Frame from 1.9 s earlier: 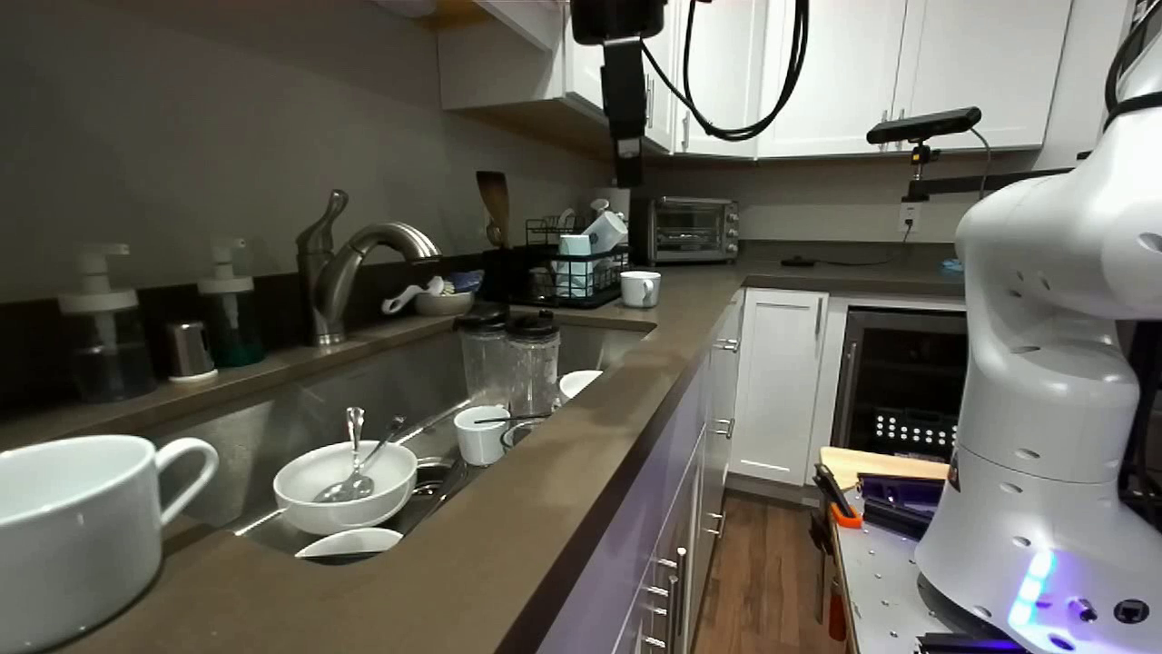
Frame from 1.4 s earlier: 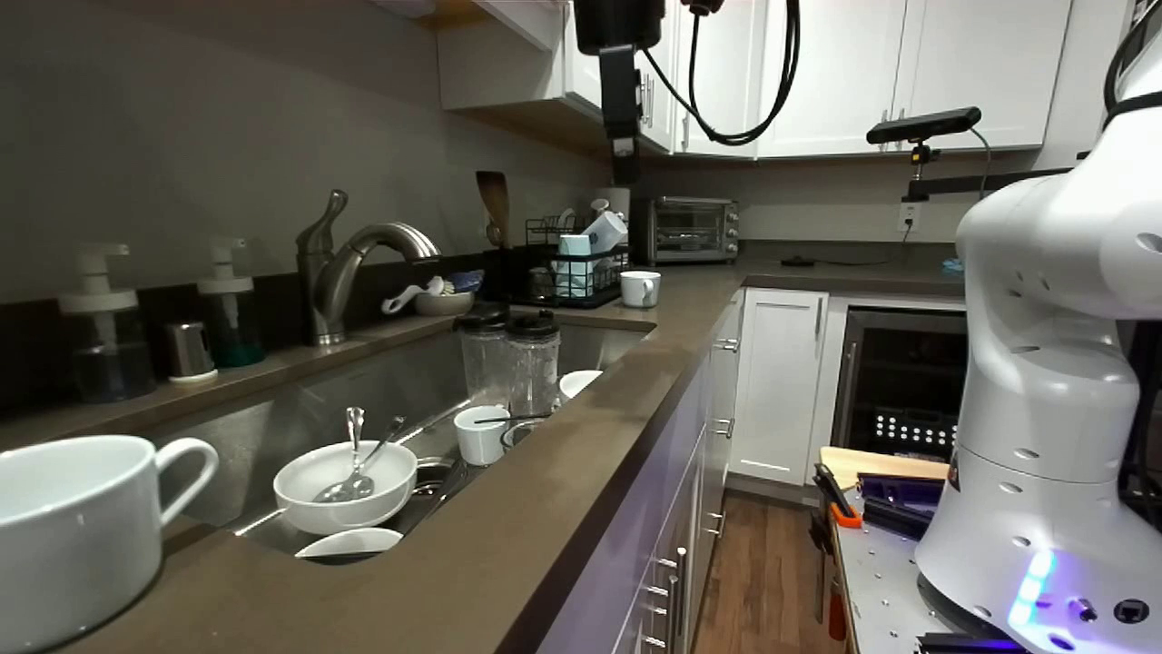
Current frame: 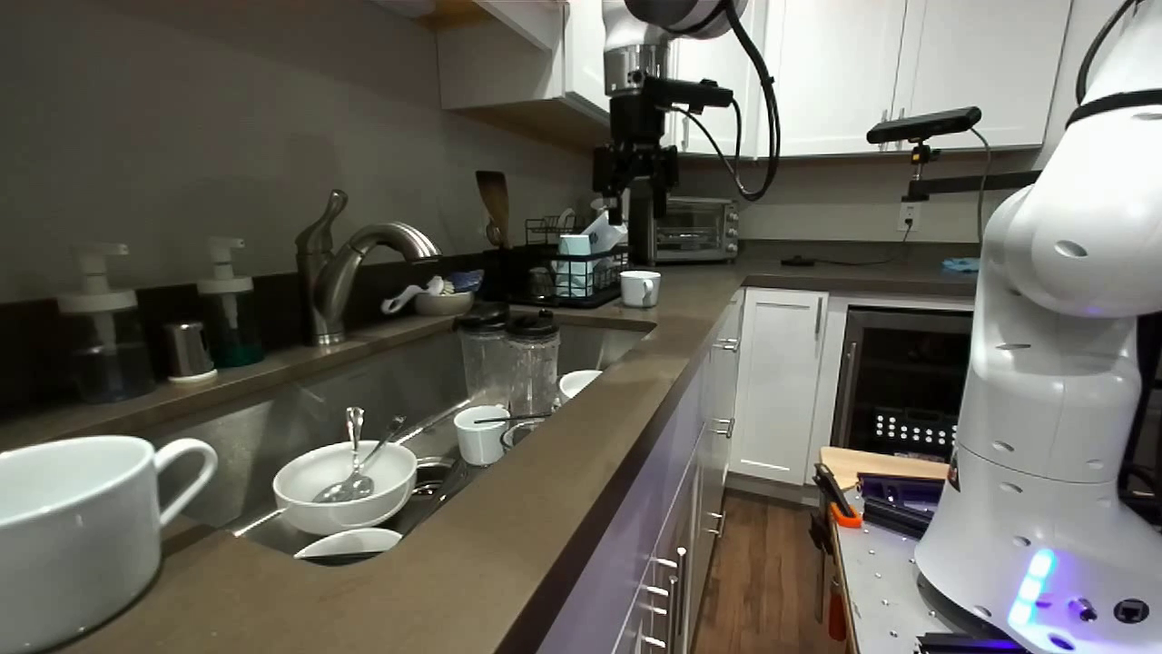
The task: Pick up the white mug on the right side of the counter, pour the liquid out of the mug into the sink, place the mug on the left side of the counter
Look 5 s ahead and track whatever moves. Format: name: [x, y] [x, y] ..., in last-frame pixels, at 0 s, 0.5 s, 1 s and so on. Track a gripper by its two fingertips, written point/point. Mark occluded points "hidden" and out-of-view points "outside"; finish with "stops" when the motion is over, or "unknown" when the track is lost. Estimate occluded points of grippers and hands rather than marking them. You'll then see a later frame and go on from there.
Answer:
gripper: [659, 220]/[617, 226] [672, 239]/[628, 245] [674, 242]/[630, 249] [678, 247]/[633, 254] [680, 246]/[636, 250] [681, 259]/[637, 262] [677, 268]/[634, 270] [670, 280]/[629, 281] [669, 287]/[629, 289] stops

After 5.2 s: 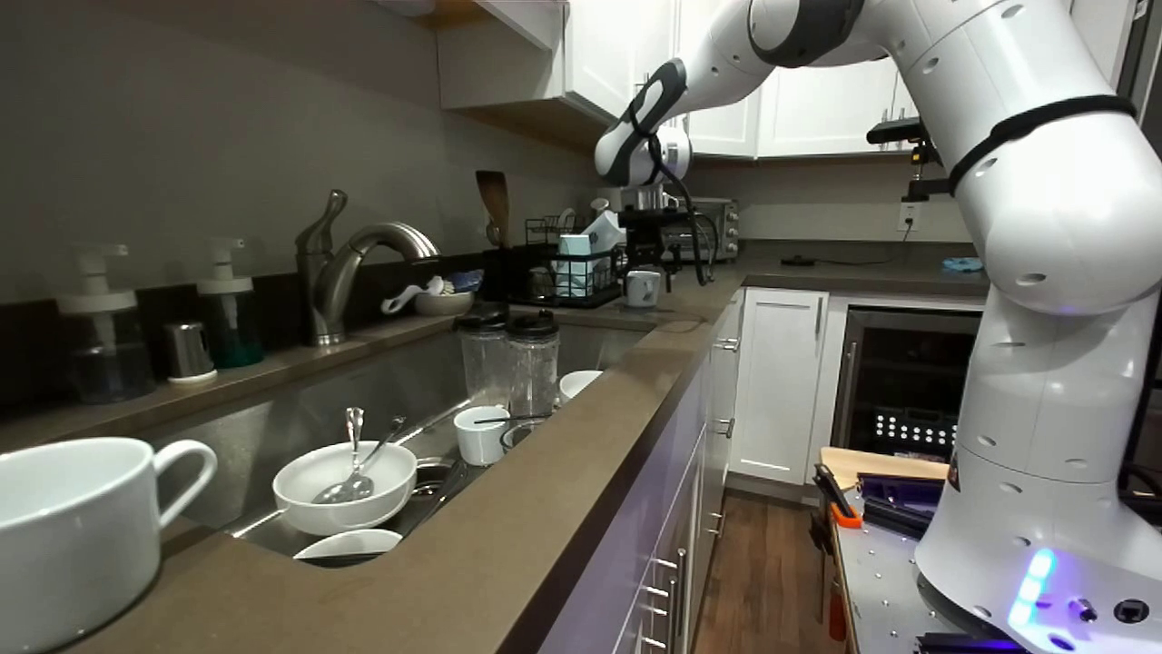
gripper: [667, 293]/[628, 296] [673, 293]/[634, 296] [670, 298]/[637, 301] [666, 301]/[641, 303] [666, 297]/[639, 299] [662, 297]/[642, 299] [656, 298]/[649, 298] [657, 298]/[650, 298] [660, 297]/[653, 298] [663, 293]/[656, 293] [666, 286]/[659, 286]

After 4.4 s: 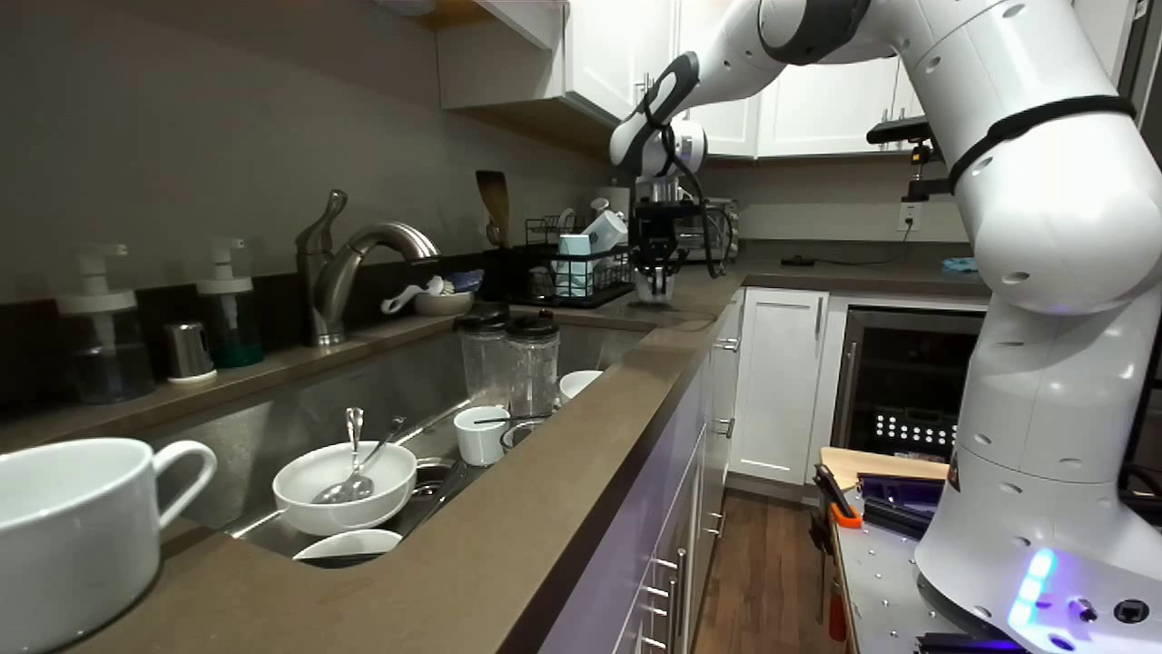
white mug: [654, 285] [656, 276] [659, 280] [659, 284] [659, 282] [648, 282] [635, 284] [625, 287] [622, 292] [616, 296] [600, 288]
gripper: [663, 294]/[656, 295] [665, 287]/[658, 287] [670, 290]/[663, 290] [673, 295]/[666, 296] [675, 291]/[668, 292] [670, 290]/[663, 290] [661, 293]/[654, 294] [652, 294]/[645, 295] [653, 299]/[646, 301] [650, 305]/[645, 306] [636, 292]/[633, 294]

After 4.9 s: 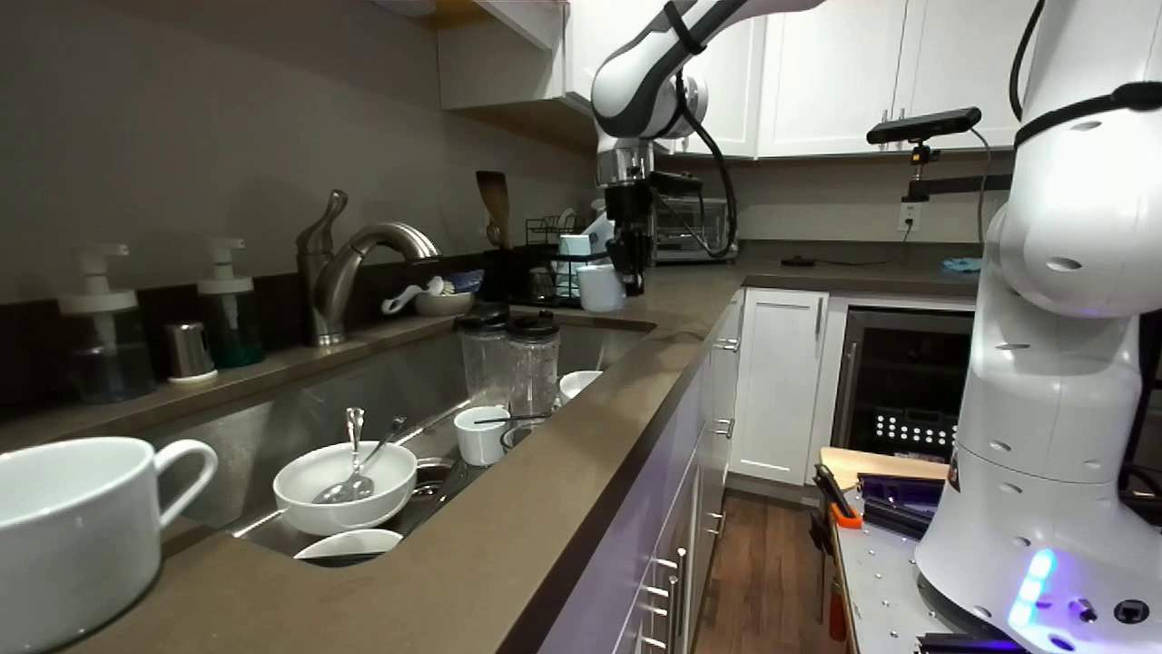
white mug: [601, 289] [596, 285] [589, 285] [582, 288] [576, 291] [565, 293] [554, 292] [540, 283] stops
gripper: [637, 295]/[634, 297] [636, 284]/[634, 285] [636, 293]/[635, 294] [635, 298]/[635, 300] [617, 290]/[618, 293] [601, 282]/[606, 286] [584, 274]/[591, 279] [565, 259]/[572, 265] stops

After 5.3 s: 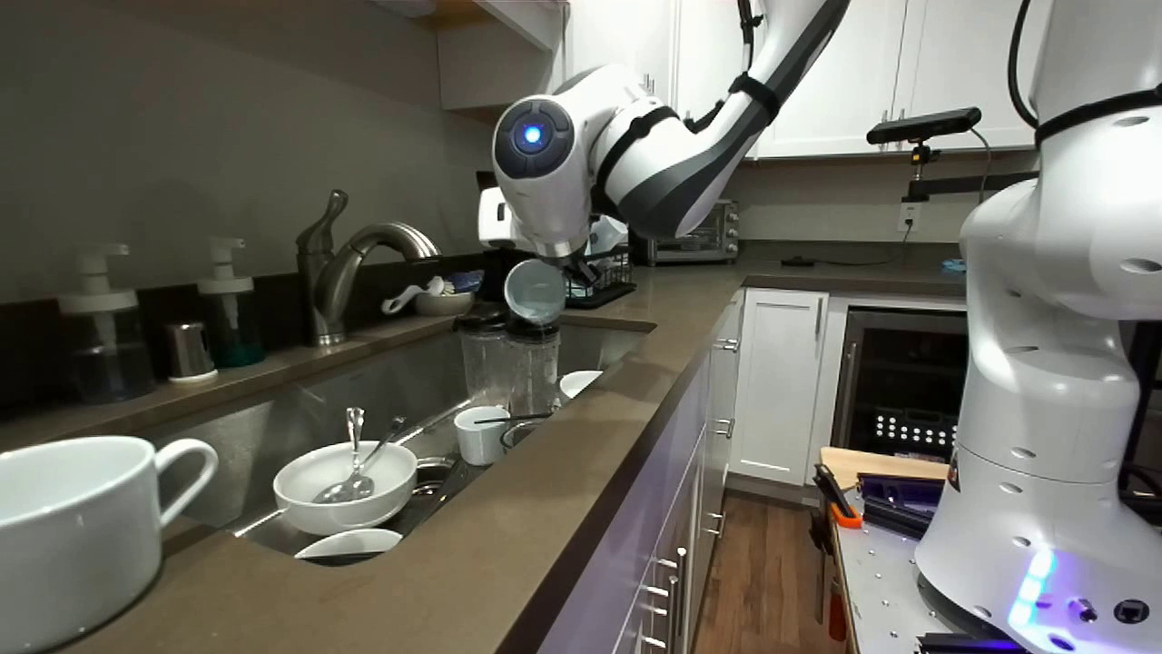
white mug: [536, 291] [534, 289] [534, 283] [534, 283] [534, 282] [516, 298] [496, 318] [476, 337] [453, 341] [428, 334] [407, 328]
gripper: [562, 266]/[569, 272] [555, 248]/[563, 254] [550, 237]/[559, 243] [550, 232]/[559, 237] [549, 232]/[558, 238] [535, 272]/[544, 277] [516, 291]/[525, 297] [493, 306]/[504, 312] [472, 322]/[483, 329] [454, 316]/[464, 325] [449, 314]/[459, 322]

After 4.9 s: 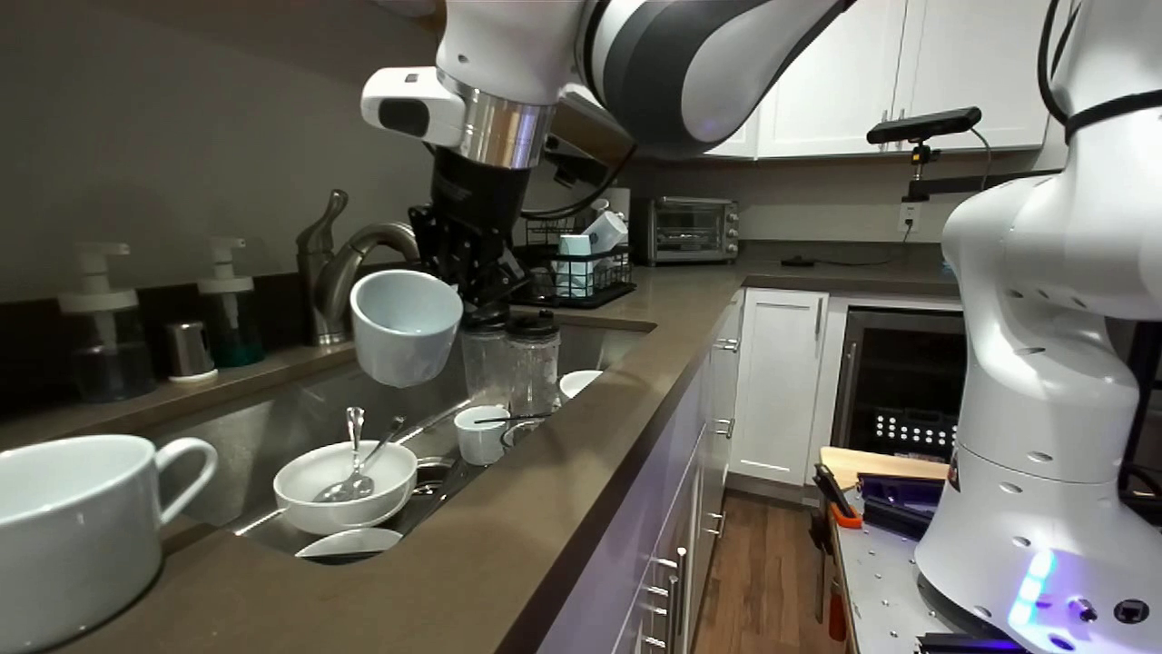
white mug: [407, 327] [421, 322] [429, 315] [392, 326] [332, 349] [272, 372] [186, 416] [101, 463] [98, 490] [69, 500] [64, 500]
wide white mug: [62, 541] [62, 541] [62, 541] [62, 541] [62, 541] [62, 541] [44, 558] [18, 582] [15, 585] [5, 589] [5, 589]
gripper: [449, 314]/[459, 322] [459, 315]/[468, 323] [463, 304]/[473, 311] [439, 317]/[452, 323] [391, 304]/[406, 310] [324, 347]/[340, 351] [234, 399]/[254, 403] [188, 423]/[211, 428] [190, 446]/[212, 449] [166, 453]/[188, 455] [166, 450]/[188, 453]

